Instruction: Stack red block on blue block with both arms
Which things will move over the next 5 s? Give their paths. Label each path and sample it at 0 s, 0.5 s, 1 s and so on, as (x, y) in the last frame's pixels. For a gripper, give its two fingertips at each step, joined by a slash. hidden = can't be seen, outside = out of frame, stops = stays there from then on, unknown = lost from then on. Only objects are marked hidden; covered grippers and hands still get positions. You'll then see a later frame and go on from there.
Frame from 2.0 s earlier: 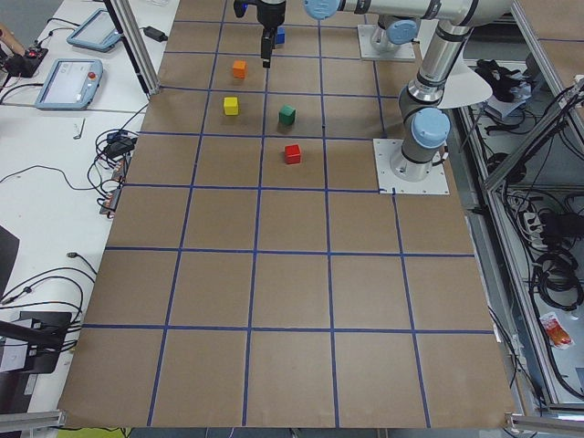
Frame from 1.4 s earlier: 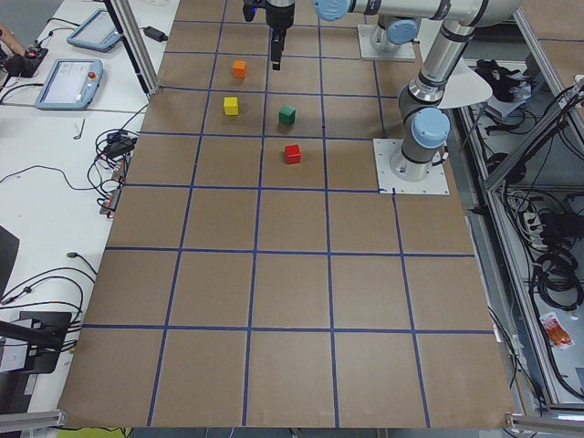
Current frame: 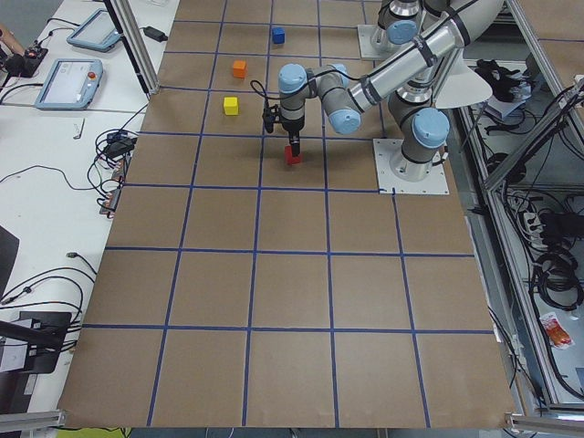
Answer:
red block: (292, 154) (292, 154) (285, 137) (272, 108) (264, 87) stops
robot's left gripper: (295, 156)/(293, 137) (296, 161)/(293, 142) (292, 158)/(290, 148) (269, 117)/(270, 107) (269, 88)/(270, 78) (271, 87)/(272, 78) (268, 89)/(271, 78) (254, 80)/(257, 64) (245, 75)/(251, 58) (261, 68)/(266, 50) (268, 70)/(272, 52)
robot's right gripper: outside outside outside outside outside outside outside outside outside (257, 17)/(259, 5) (257, 50)/(260, 36)

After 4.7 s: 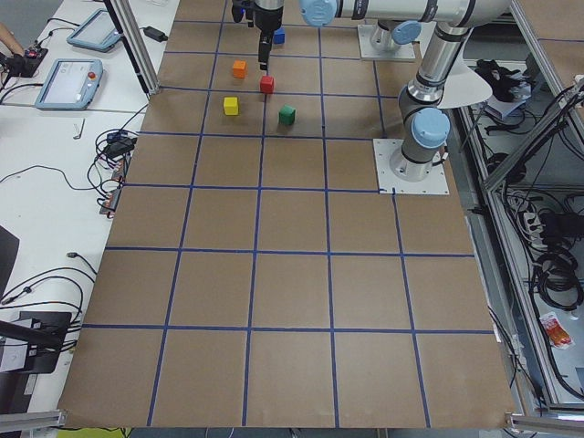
robot's left gripper: (264, 70)/(268, 51) (272, 70)/(275, 52) (276, 69)/(279, 51) (274, 68)/(277, 51) (269, 68)/(273, 51) stops
robot's right gripper: (255, 29)/(258, 16) (259, 58)/(262, 44) (261, 73)/(263, 59) (263, 82)/(265, 70) (269, 89)/(270, 77) (270, 89)/(272, 82) (263, 73)/(265, 66) (262, 39)/(265, 33) (271, 20)/(271, 14) (279, 23)/(277, 16) (280, 27)/(278, 21)

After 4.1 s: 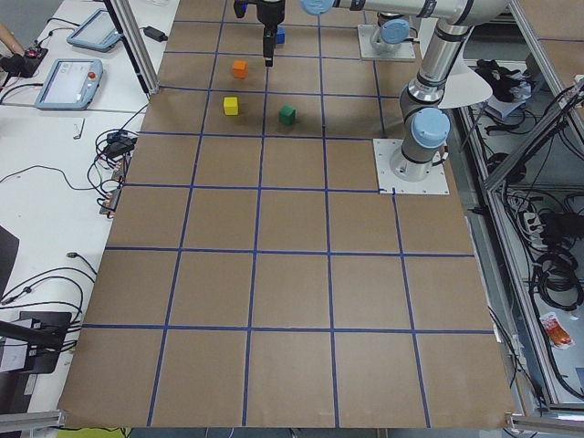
robot's right gripper: (275, 19)/(274, 13) (279, 24)/(277, 17) (281, 27)/(278, 21) (284, 30)/(281, 23) (284, 30)/(282, 24) (283, 30)/(281, 24) (282, 30)/(280, 23) (284, 30)/(280, 19) (283, 13)/(280, 1) outside outside

